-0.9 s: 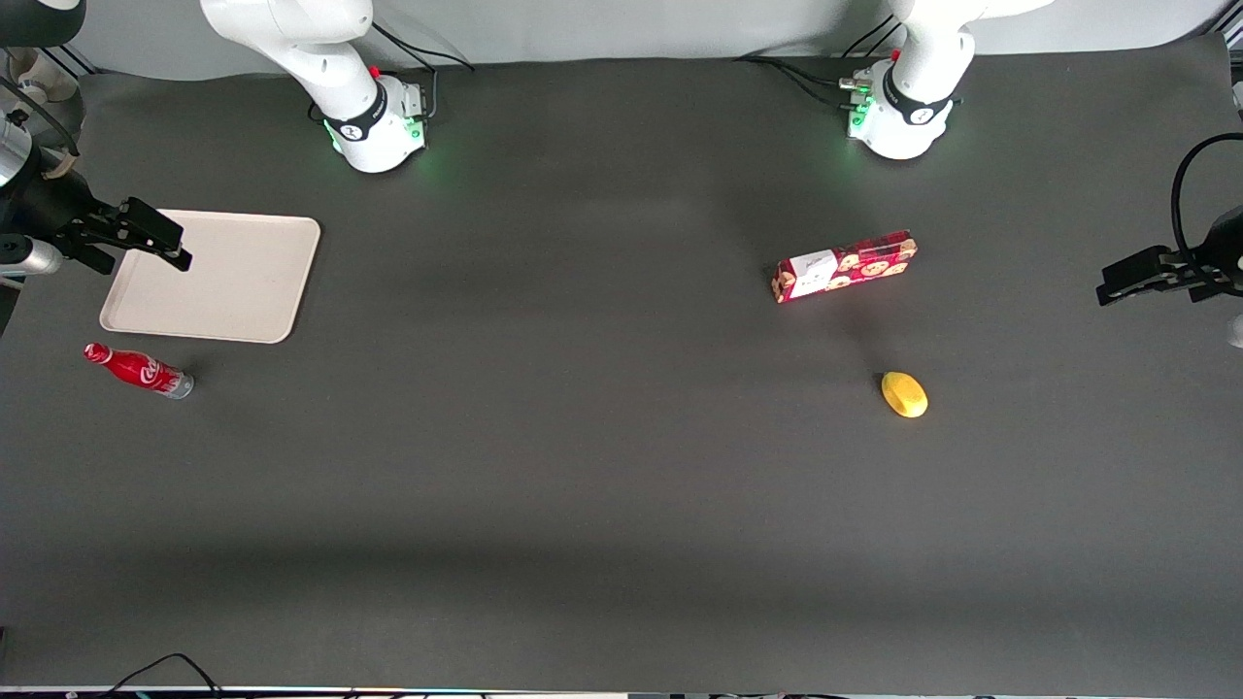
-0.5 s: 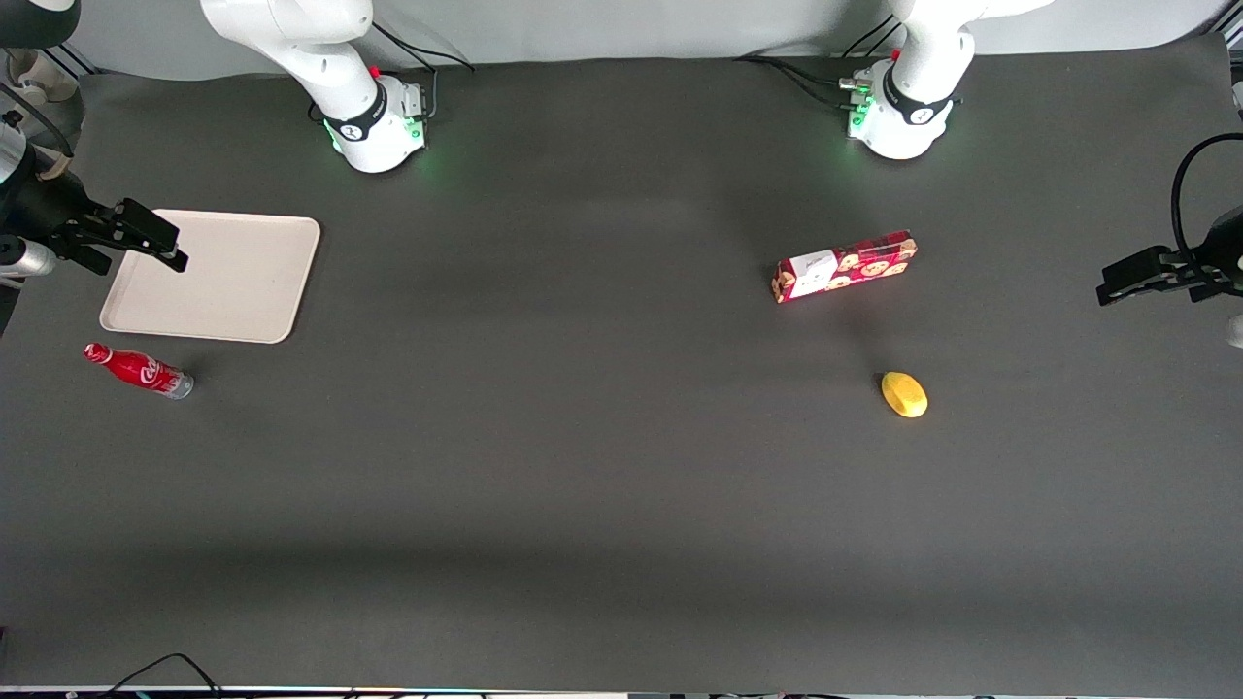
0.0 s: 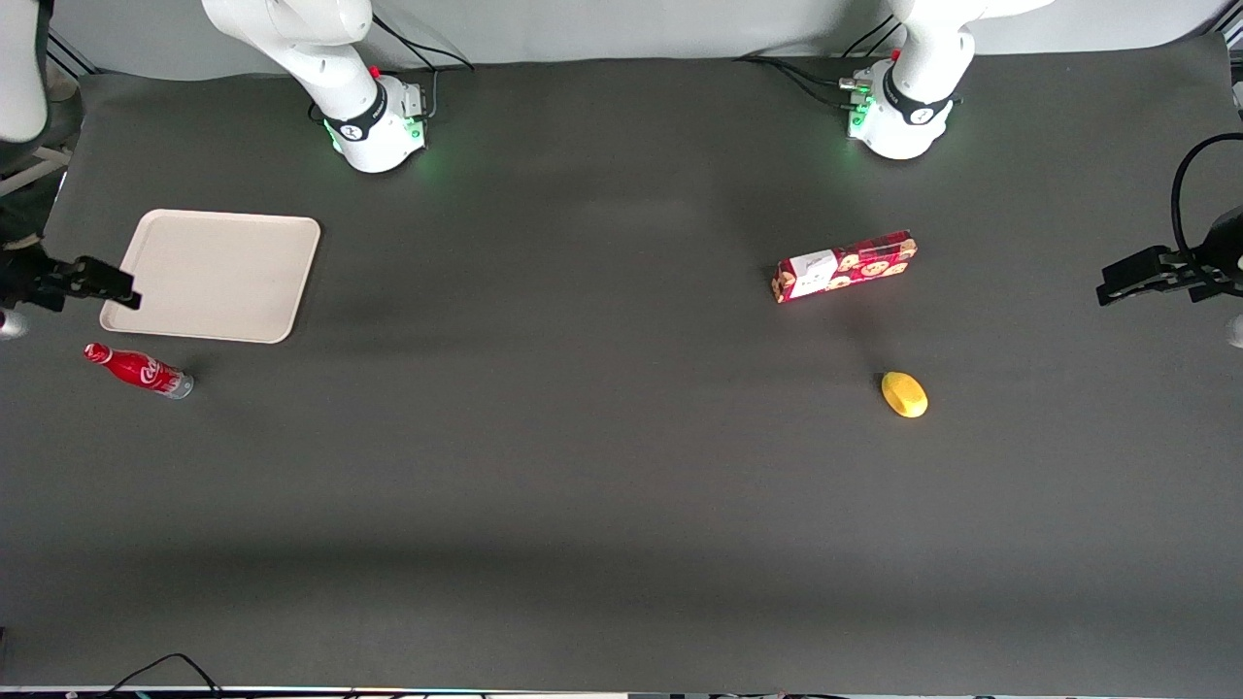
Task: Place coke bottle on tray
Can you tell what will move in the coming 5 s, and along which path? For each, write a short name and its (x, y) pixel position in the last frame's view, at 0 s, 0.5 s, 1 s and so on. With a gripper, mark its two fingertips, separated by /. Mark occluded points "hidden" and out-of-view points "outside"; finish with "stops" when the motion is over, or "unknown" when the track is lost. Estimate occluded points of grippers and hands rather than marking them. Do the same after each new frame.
red coke bottle: (142, 371) (142, 371) (142, 371) (142, 371) (142, 371) (142, 371) (139, 371) (72, 332) (44, 267) (67, 247) (85, 237)
gripper: (64, 307)/(134, 305) (32, 354)/(98, 352) (55, 351)/(116, 346) (68, 359)/(125, 352) (81, 363)/(130, 356) (103, 366)/(128, 363) (100, 364)/(120, 362) (14, 320)/(39, 320) outside/(6, 250) (10, 220)/(31, 221) (52, 230)/(72, 230)

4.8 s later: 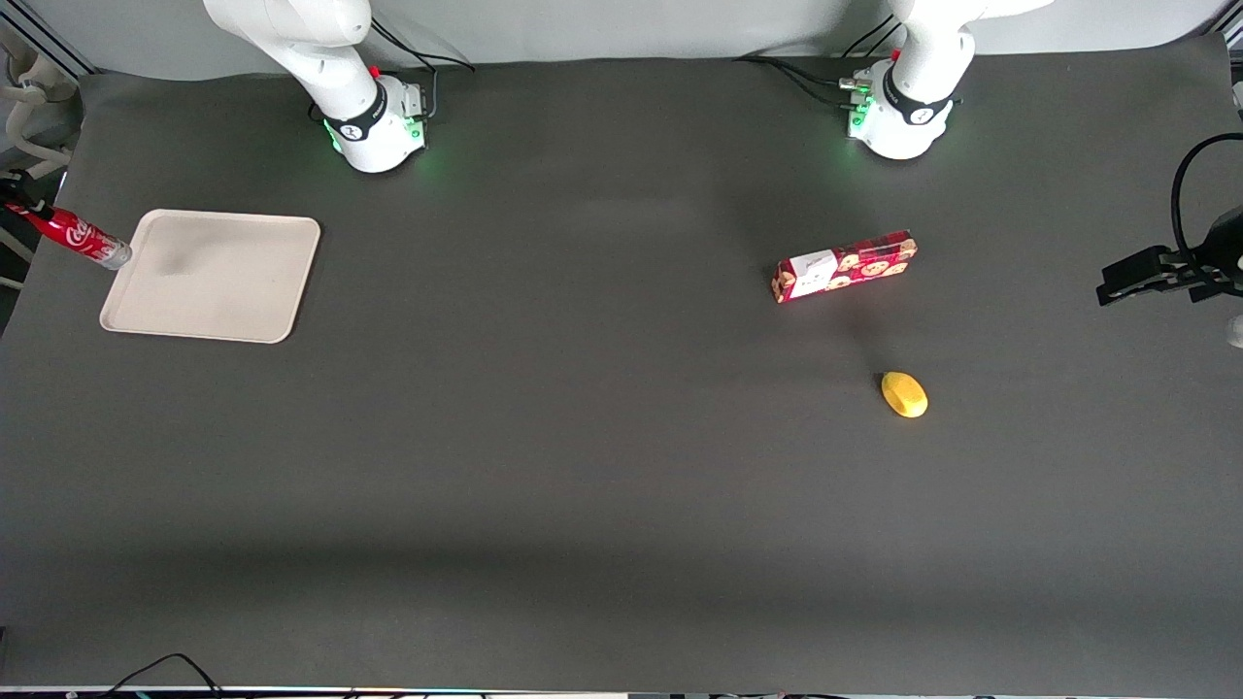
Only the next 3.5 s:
red coke bottle: (80, 237) (91, 238) (101, 239) (112, 241) stops
gripper: (30, 218)/(50, 219) (69, 231)/(89, 230) (71, 230)/(91, 229) (74, 228)/(93, 228) (73, 228)/(99, 227) (31, 239)/(88, 237) outside/(67, 287) (88, 289)/(165, 286)

